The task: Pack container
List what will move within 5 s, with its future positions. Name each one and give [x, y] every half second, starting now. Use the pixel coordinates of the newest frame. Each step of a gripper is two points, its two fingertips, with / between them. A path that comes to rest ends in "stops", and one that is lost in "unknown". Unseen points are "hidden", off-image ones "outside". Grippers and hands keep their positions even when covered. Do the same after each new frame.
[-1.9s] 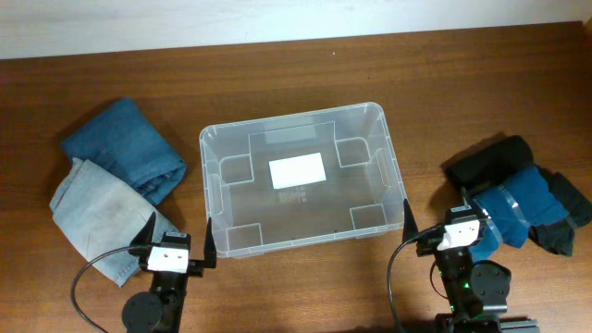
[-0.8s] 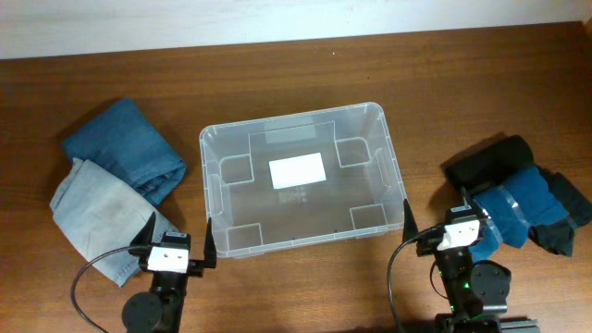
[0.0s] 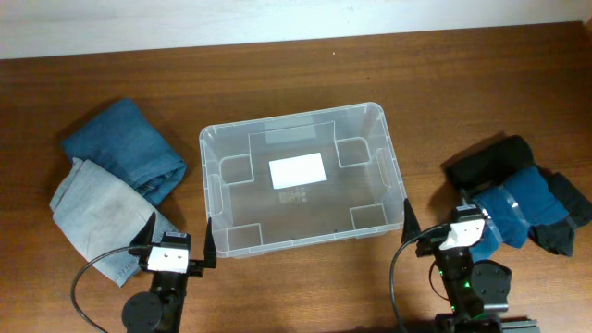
blue taped cloth bundle: [507, 214] [507, 214] [507, 214] [505, 212] [500, 210] [503, 171] [395, 153] [267, 179] [255, 188] stops
right gripper: [406, 198]/[462, 190] [444, 205]/[482, 190] [496, 214]/[516, 192] [507, 219]/[512, 203] [492, 220]/[493, 212] [492, 188]/[495, 181] [388, 165]/[389, 157] [269, 182]/[269, 175] [256, 197]/[256, 190] [446, 160]/[455, 130] [463, 169]/[470, 149]

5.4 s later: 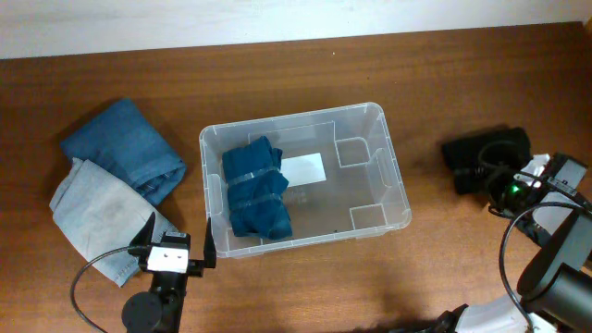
black taped cloth bundle: [487, 161] [454, 158] [381, 159] [332, 186] [335, 184] [337, 184] stops
small dark gray cloth bundle: [551, 213] [551, 213] [551, 213] [551, 213] [551, 213] [551, 213] [550, 211] [533, 191] [460, 106] [318, 155] [314, 168]
right gripper: [477, 176]/[481, 164] [445, 178]/[447, 170] [372, 183]/[372, 175] [358, 190]/[358, 175] [452, 160]/[461, 135] [531, 184]/[541, 158] [550, 210]/[555, 192] [540, 200]/[542, 192] [448, 127]/[450, 119] [307, 166]/[306, 158] [353, 147]/[352, 130]

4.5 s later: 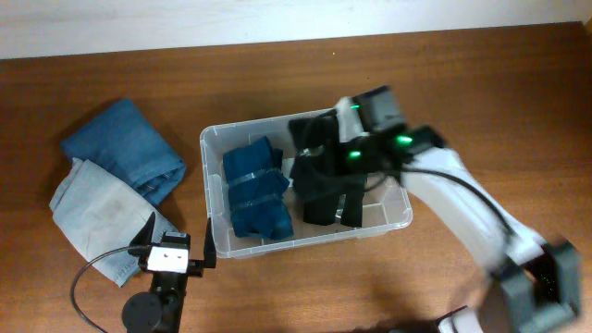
small dark gray cloth bundle: [318, 155] [314, 168] [311, 179] stops
folded light blue jeans: [110, 220] [110, 220] [110, 220] [110, 220] [110, 220] [110, 220] [112, 220] [115, 219] [114, 175] [213, 137] [319, 147]
left gripper: [154, 213]/[210, 217] [154, 213]/[210, 217] [154, 213]/[210, 217] [148, 211]/[201, 218] [122, 202]/[157, 220] [103, 198]/[121, 224] [108, 217]/[113, 231] [113, 232]/[109, 237] [116, 189]/[113, 195] [213, 150]/[210, 156] [314, 158]/[312, 164]
right gripper: [307, 166]/[306, 158] [353, 147]/[352, 130] [398, 140]/[400, 116] [438, 173]/[449, 146] [456, 176]/[470, 147] [471, 178]/[487, 149] stops

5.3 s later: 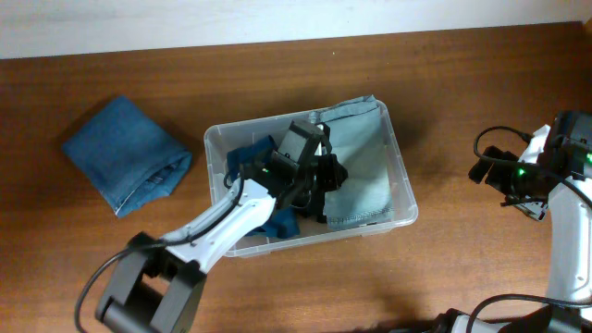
folded light blue jeans: [353, 163] [362, 164] [366, 168] [360, 173] [355, 172] [354, 172] [354, 172] [354, 172] [354, 172] [355, 172] [363, 171]
folded dark blue jeans: [127, 154] [127, 154] [127, 154] [127, 154] [127, 154] [127, 154] [127, 154] [137, 153] [185, 157] [253, 168] [283, 179]
left gripper: [347, 172]/[345, 178] [357, 172]/[354, 176] [361, 174]/[358, 178] [343, 166]/[341, 176] [316, 146]/[314, 164] [142, 130]/[154, 152] [118, 162]/[115, 176] [129, 163]/[123, 173] [174, 165]/[169, 172] [245, 169]/[241, 175] [279, 180]/[275, 185]

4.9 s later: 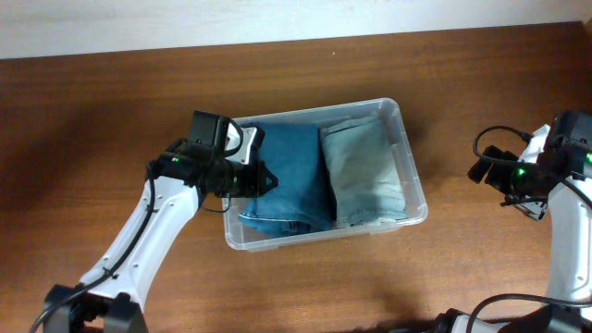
left gripper: [278, 179]/[275, 185] [287, 180]/[280, 188] [289, 163]/[283, 177] [292, 146]/[286, 166] [294, 130]/[290, 155] [340, 186]/[333, 202] [311, 158]/[305, 177] [223, 114]/[223, 139] [168, 142]/[185, 159] [136, 203]/[178, 205] [144, 235]/[187, 247]
right gripper: [470, 178]/[487, 149] [470, 178]/[487, 149] [470, 178]/[487, 149] [470, 178]/[487, 149] [470, 178]/[487, 149] [470, 178]/[487, 149] [454, 174]/[469, 146] [413, 170]/[420, 142] [396, 186]/[415, 161] [401, 215]/[449, 196] [402, 226]/[453, 206]

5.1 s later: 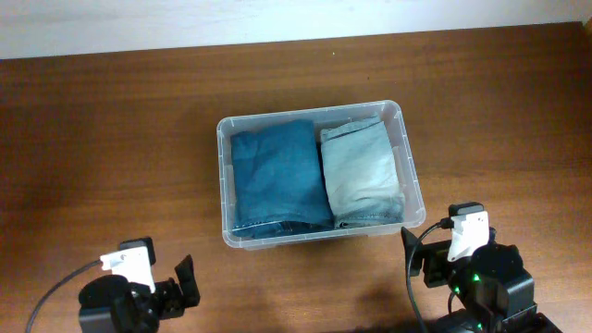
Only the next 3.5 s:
left gripper: [148, 240]/[190, 255] [150, 240]/[191, 257] [150, 240]/[191, 257] [150, 240]/[191, 257] [149, 240]/[190, 253] [145, 232]/[190, 231] [139, 213]/[197, 215] [140, 215]/[197, 216]
right gripper: [402, 228]/[452, 207] [445, 209]/[509, 214] [421, 206]/[477, 208] [416, 205]/[471, 206] stops

